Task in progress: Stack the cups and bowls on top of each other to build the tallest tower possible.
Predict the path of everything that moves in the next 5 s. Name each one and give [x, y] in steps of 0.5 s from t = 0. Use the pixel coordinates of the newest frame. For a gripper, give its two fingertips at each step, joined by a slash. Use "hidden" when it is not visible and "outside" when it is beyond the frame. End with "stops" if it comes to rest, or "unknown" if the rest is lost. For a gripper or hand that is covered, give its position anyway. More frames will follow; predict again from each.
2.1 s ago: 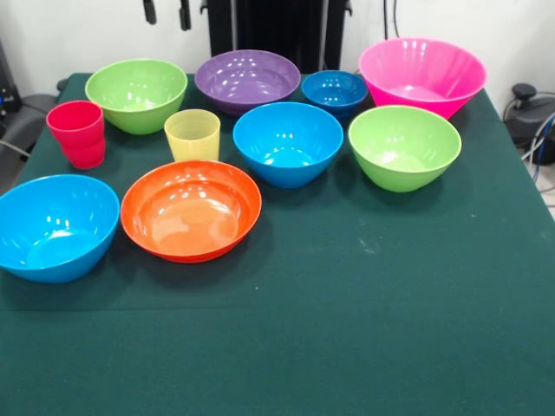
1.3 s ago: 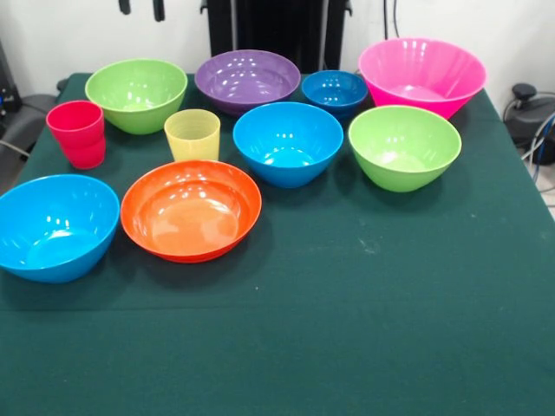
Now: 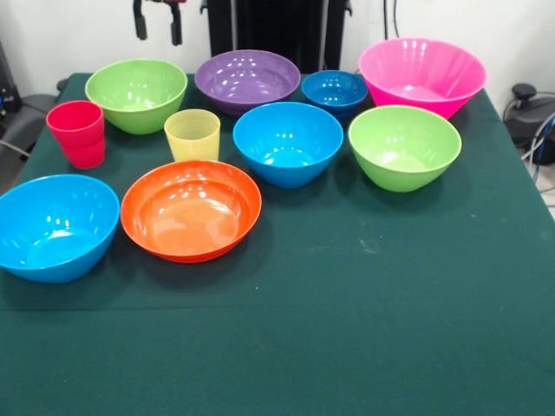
gripper: [176, 44]/[151, 39] [188, 53]/[163, 50] [197, 59]/[172, 56] [201, 60]/[176, 57] [209, 58]/[184, 56] [217, 57]/[192, 55] [222, 56]/[197, 52] [226, 54]/[201, 50] [234, 52]/[210, 48] stops

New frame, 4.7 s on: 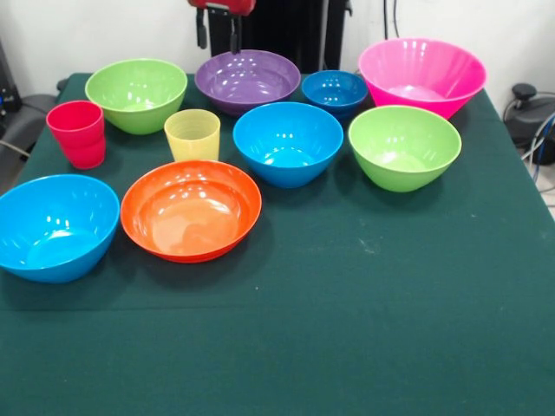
gripper: [234, 52]/[210, 47] [235, 53]/[211, 49] [241, 53]/[217, 49] [243, 53]/[219, 49] [243, 53]/[219, 49] [249, 54]/[226, 51] [257, 55]/[234, 52] [262, 58]/[239, 55] [267, 59]/[244, 56] [267, 58]/[245, 54] [260, 64]/[238, 60]

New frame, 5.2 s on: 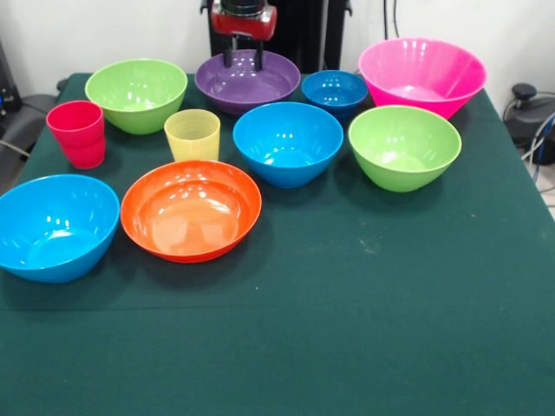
gripper: [256, 71]/[234, 68] [252, 78]/[230, 74] [252, 79]/[230, 75] [254, 83]/[232, 80] stops

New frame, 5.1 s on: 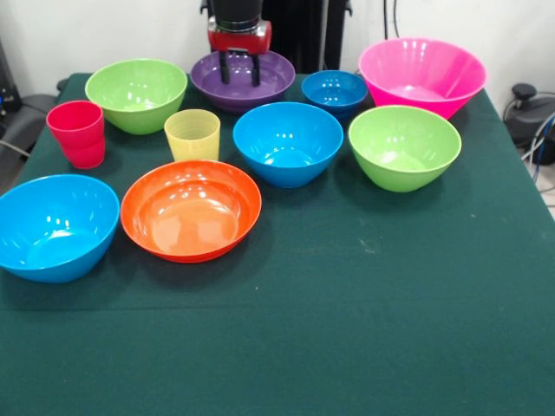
purple shallow bowl: [243, 81] [243, 81] [243, 81] [243, 81] [243, 81] [243, 81] [243, 83] [244, 89] [243, 101] [243, 114] [245, 123]
large blue bowl: [288, 144] [288, 144] [288, 144] [288, 144] [288, 144] [288, 144] [288, 144] [288, 145] [292, 152] [299, 166] [305, 175]
yellow cup: [193, 140] [193, 140] [193, 140] [193, 140] [193, 140] [193, 140] [193, 140] [193, 140] [193, 140] [188, 142] [177, 146]
gripper: [255, 84]/[233, 82] [255, 84]/[233, 82] [255, 83]/[233, 82] [255, 83]/[233, 82] [255, 83]/[233, 82] [255, 83]/[234, 83] [256, 84]/[234, 84] [257, 89]/[235, 89] [258, 100]/[235, 101] [254, 116]/[230, 117] [248, 136]/[223, 137]

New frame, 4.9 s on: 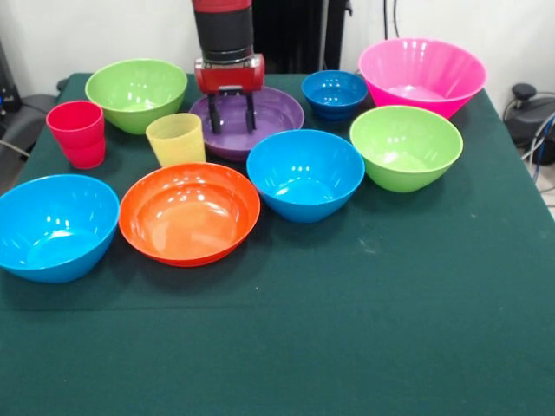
purple shallow bowl: [245, 122] [241, 126] [238, 127] [237, 128] [239, 130] [241, 133] [249, 140] [266, 146] [272, 149] [275, 150] [282, 156]
large blue bowl: [305, 175] [305, 175] [305, 175] [305, 175] [308, 178] [310, 181] [320, 190] [333, 200] [339, 205] [340, 207] [346, 214]
yellow cup: [179, 146] [172, 146] [168, 146] [166, 146] [165, 146] [165, 146] [166, 147] [179, 150] stops
gripper: [249, 134]/[224, 135] [250, 151]/[223, 153] [252, 155]/[226, 156] [255, 156]/[228, 158] [258, 159]/[231, 161] [261, 161]/[234, 163] [272, 165]/[244, 167] [290, 170]/[262, 174] [300, 173]/[271, 177] [301, 175]/[272, 178] [306, 180]/[277, 183]

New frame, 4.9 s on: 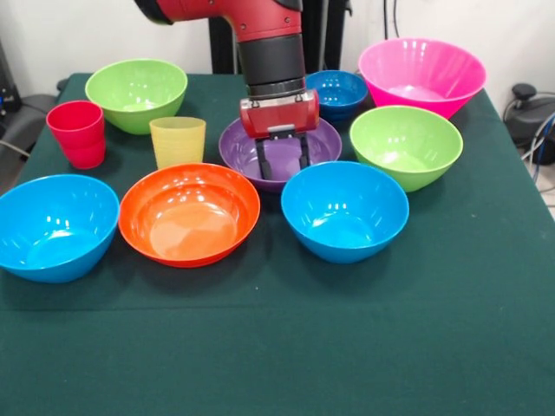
purple shallow bowl: [280, 154] [289, 162] [296, 171] [300, 175] [302, 179] [306, 185] [309, 188] [314, 194] [318, 198] stops
large blue bowl: [344, 211] [354, 224] [364, 235] [369, 242] [372, 246] [381, 257] [385, 263] [395, 274] [407, 285] [416, 294] [406, 292]
orange shallow bowl: [189, 215] [189, 221] [189, 227] [189, 230] [188, 232] [188, 236] stops
gripper: [305, 178]/[276, 182] [312, 188]/[282, 191] [320, 196]/[289, 200] [324, 202]/[293, 205] [326, 205]/[295, 208] [333, 212]/[301, 214] [335, 217]/[303, 219] [340, 224]/[307, 225] [353, 233]/[318, 236] [354, 236]/[319, 239] [319, 194]/[289, 196]

